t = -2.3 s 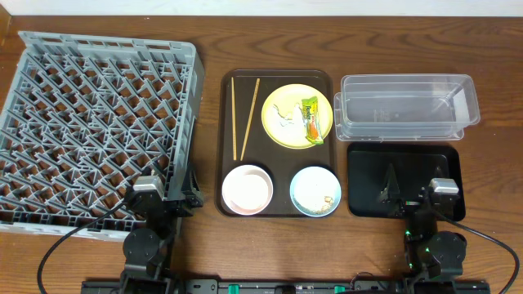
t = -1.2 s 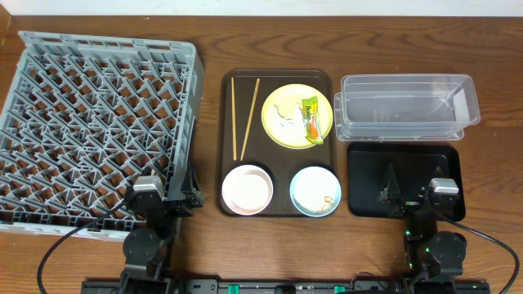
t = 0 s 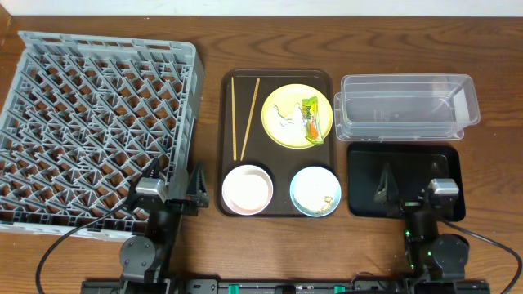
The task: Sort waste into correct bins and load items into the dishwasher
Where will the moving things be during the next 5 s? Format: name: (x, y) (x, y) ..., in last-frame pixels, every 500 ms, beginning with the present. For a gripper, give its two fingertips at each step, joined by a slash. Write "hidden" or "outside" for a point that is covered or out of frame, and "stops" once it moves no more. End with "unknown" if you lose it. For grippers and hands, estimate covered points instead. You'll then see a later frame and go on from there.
white cup: (247, 189) (247, 189) (247, 189) (251, 180) (263, 158) (275, 136) (275, 129) (262, 132) (244, 134) (244, 135) hidden
left gripper: (155, 158)/(200, 163) (170, 151)/(199, 164) (184, 144)/(197, 166) (192, 140)/(195, 166) (190, 138)/(192, 163) (187, 136)/(189, 161) (209, 130)/(210, 145) (234, 128)/(235, 134) (241, 136)/(243, 143) (234, 142)/(237, 150) (189, 167)/(197, 176)
right gripper: (387, 163)/(435, 163) (354, 155)/(388, 159) (322, 148)/(342, 156) (301, 140)/(312, 150) (299, 131)/(307, 140) (296, 122)/(303, 130) (291, 116)/(295, 122) (280, 112)/(282, 118) (264, 112)/(266, 119) (266, 104)/(271, 127) (268, 127)/(276, 144)

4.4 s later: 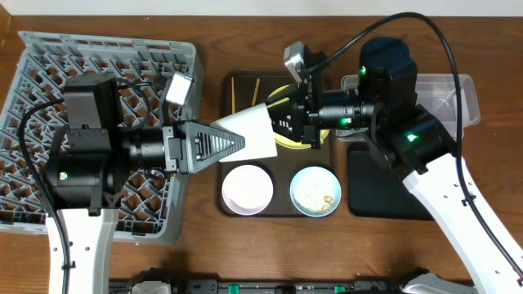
white cup: (244, 135) hidden hidden (136, 214) stops
crumpled white napkin: hidden hidden (288, 119) (288, 119) (288, 119) hidden hidden hidden (373, 75) (375, 93) (378, 115)
left gripper: (243, 137)/(245, 145) (198, 162)/(205, 171) (154, 188)/(165, 197) (128, 204)/(151, 205) (135, 195)/(159, 188) (178, 175)/(186, 188) (203, 168)/(203, 193) stops
right gripper: (266, 100)/(270, 123) (268, 123)/(275, 141) (270, 146)/(281, 158) (272, 156)/(283, 165) (270, 149)/(281, 160) (272, 129)/(280, 145) (277, 120)/(282, 134) (280, 120)/(284, 127) (350, 89)/(352, 97) (337, 100)/(345, 103) (303, 120)/(318, 117)

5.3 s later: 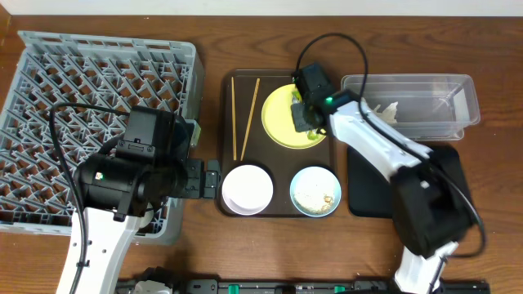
yellow-green snack wrapper: (305, 115) (336, 99) (355, 90) (355, 92) (362, 94) (362, 93) (366, 92) (387, 95) (401, 109) stops
right gripper: (302, 118)/(309, 116) (336, 102)/(342, 102) (351, 95)/(358, 96) (347, 94)/(354, 96) (356, 92)/(363, 94) (358, 90)/(365, 92) (362, 93)/(370, 95) (382, 96)/(390, 98) (382, 96)/(402, 100) (319, 136)/(336, 142) (276, 175)/(293, 176)

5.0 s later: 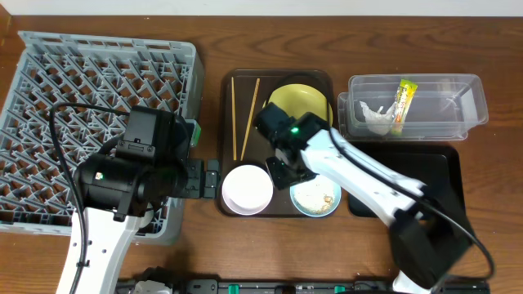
light blue bowl: (315, 191) (315, 191) (317, 187) (348, 152) (374, 159) (383, 158) (388, 152) (381, 159) (339, 161) (307, 176) (297, 175)
rice and food scraps: (315, 194) (315, 194) (317, 190) (351, 158) (386, 173) (388, 184) (389, 181) (391, 181) stops
right gripper: (276, 175)/(293, 176) (283, 184)/(298, 181) (291, 181)/(297, 180) (332, 147)/(337, 150) (369, 150)/(372, 154) (382, 153)/(384, 157) (388, 148)/(390, 152) (380, 154)/(383, 158) (325, 164)/(331, 167) (285, 182)/(292, 181) (281, 162)/(296, 160)

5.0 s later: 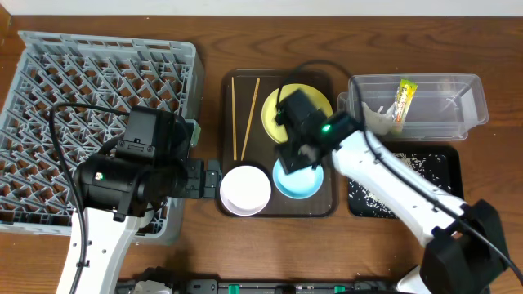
left gripper: (206, 167)/(206, 192) (206, 167)/(206, 192) (206, 167)/(206, 192) (206, 167)/(206, 192) (206, 167)/(206, 192) (206, 167)/(206, 192) (206, 167)/(206, 192) (206, 167)/(206, 192) (204, 174)/(203, 199) (217, 139)/(221, 163) (222, 116)/(240, 118)
right gripper: (281, 162)/(296, 160) (288, 131)/(303, 135) (298, 114)/(315, 147) (360, 155)/(384, 167) (378, 145)/(422, 147) (381, 168)/(428, 169) (379, 167)/(426, 168) stops

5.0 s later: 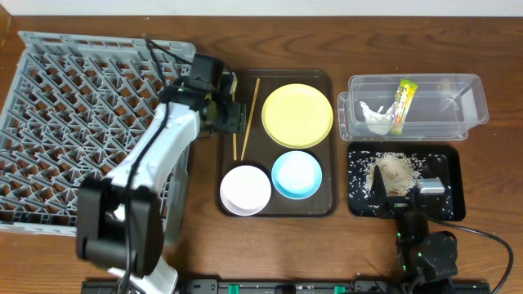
wooden chopstick: (234, 118) (234, 118) (239, 119) (207, 101) (182, 111) (174, 121) hidden (173, 126) stops
wooden chopstick: (250, 119) (250, 119) (250, 119) (250, 119) (250, 119) (250, 119) (250, 119) (250, 119) (237, 121) (203, 124) (176, 127)
left gripper: (222, 116)/(240, 118) (226, 116)/(240, 118) (236, 119)/(241, 120) (204, 101)/(210, 102) (180, 108)/(186, 110) (192, 109)/(205, 112) (231, 114)/(247, 118) (245, 121)/(256, 124) (234, 121)/(240, 123) (199, 119)/(208, 121) (172, 118)/(181, 119)

